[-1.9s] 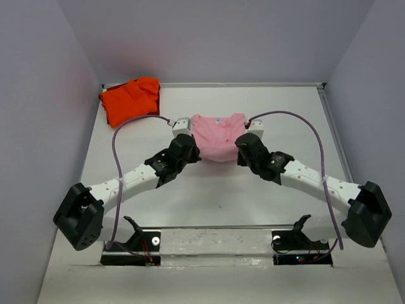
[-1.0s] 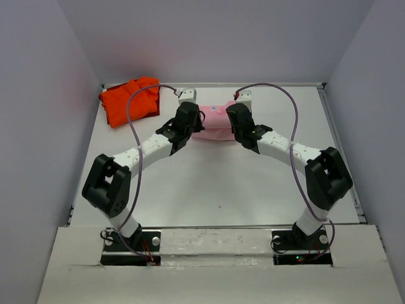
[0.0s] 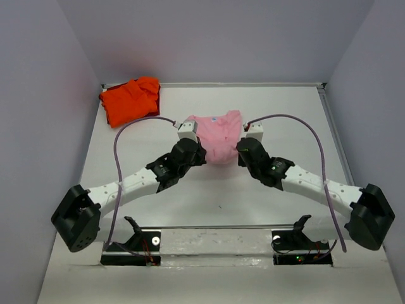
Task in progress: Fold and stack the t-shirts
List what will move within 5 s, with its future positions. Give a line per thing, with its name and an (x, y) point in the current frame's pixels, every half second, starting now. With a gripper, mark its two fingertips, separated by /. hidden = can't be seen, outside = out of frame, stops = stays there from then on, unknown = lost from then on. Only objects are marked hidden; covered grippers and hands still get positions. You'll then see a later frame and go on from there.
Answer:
pink t-shirt: (217, 138) (216, 151) (212, 143) (211, 130) (208, 130) (204, 132) (207, 138) (216, 150) (220, 163) stops
left gripper: (202, 153)/(204, 154) (198, 163)/(200, 163) (191, 140)/(193, 141) (188, 125)/(193, 126) (172, 122)/(187, 125) (164, 111)/(181, 112) (160, 114)/(178, 115) (156, 114)/(174, 113) stops
right gripper: (239, 155)/(241, 155) (240, 164)/(242, 165) (225, 137)/(226, 137) (221, 119)/(226, 118) (217, 128)/(234, 126) (208, 133)/(222, 131) (206, 144)/(220, 142) (214, 156)/(228, 155) (215, 168)/(229, 168) (206, 158)/(221, 158) (200, 152)/(215, 151)

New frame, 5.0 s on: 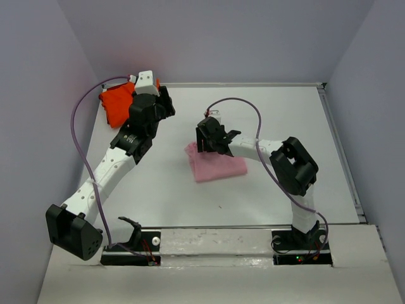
pink t-shirt: (217, 161) (217, 161) (217, 160) (217, 158) (217, 155) (218, 151) (218, 142) (218, 142) (218, 142) (220, 139) (223, 136)
right gripper: (200, 152)/(215, 151) (198, 140)/(213, 139) (199, 139)/(214, 137) (209, 134)/(225, 132) (215, 141)/(231, 140) (219, 145)/(235, 143) (218, 134)/(234, 132) (220, 139)/(234, 132) (214, 184)/(224, 168) (214, 173)/(221, 163) (213, 161)/(216, 158)

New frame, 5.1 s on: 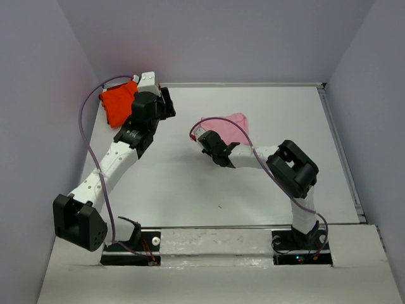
left gripper: (156, 115)/(173, 115) (168, 130)/(184, 129) (178, 145)/(192, 136) (186, 152)/(200, 141) (194, 155)/(203, 144) (197, 154)/(203, 143) (199, 152)/(204, 141) (201, 149)/(204, 140) stops

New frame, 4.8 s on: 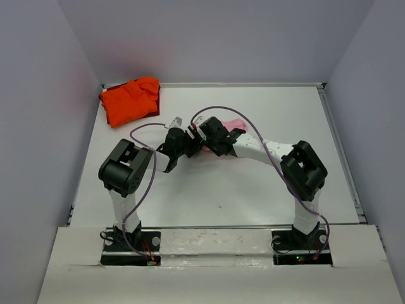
pink t-shirt: (221, 137) (221, 137) (222, 138) (210, 125) (195, 112) (182, 105) (166, 97) (153, 88) (143, 82) (132, 92) (123, 97)
left gripper: (200, 149)/(204, 139) (201, 146)/(204, 141) (201, 144)/(203, 141) (192, 125)/(194, 123) (180, 109)/(182, 108) (169, 101)/(171, 101) (156, 91)/(158, 90) (145, 81)/(147, 80) (134, 76)/(136, 75) (123, 86)/(124, 86) (111, 94)/(117, 93)
right gripper: (215, 152)/(217, 150) (215, 152)/(217, 150) (216, 160)/(225, 152) (213, 179)/(224, 170) (208, 192)/(220, 184) (205, 195)/(216, 187) (202, 195)/(213, 187) (200, 195)/(211, 187) stops

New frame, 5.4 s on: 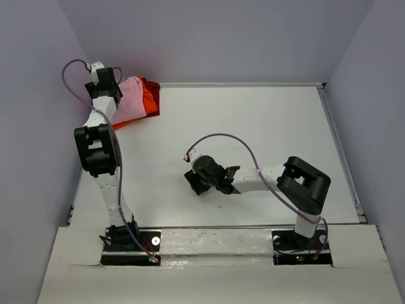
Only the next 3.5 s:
left gripper: (98, 99)/(121, 95) (108, 100)/(130, 94) (121, 105)/(138, 99) (129, 79)/(146, 75) (166, 125)/(182, 125) (167, 146)/(184, 147) (164, 148)/(180, 148) (164, 147)/(180, 146)
right gripper: (198, 194)/(209, 187) (198, 194)/(209, 187) (197, 194)/(208, 187) (197, 194)/(208, 187) (207, 186)/(219, 182) (237, 160)/(250, 160) (252, 140)/(268, 143) (250, 155)/(265, 158)

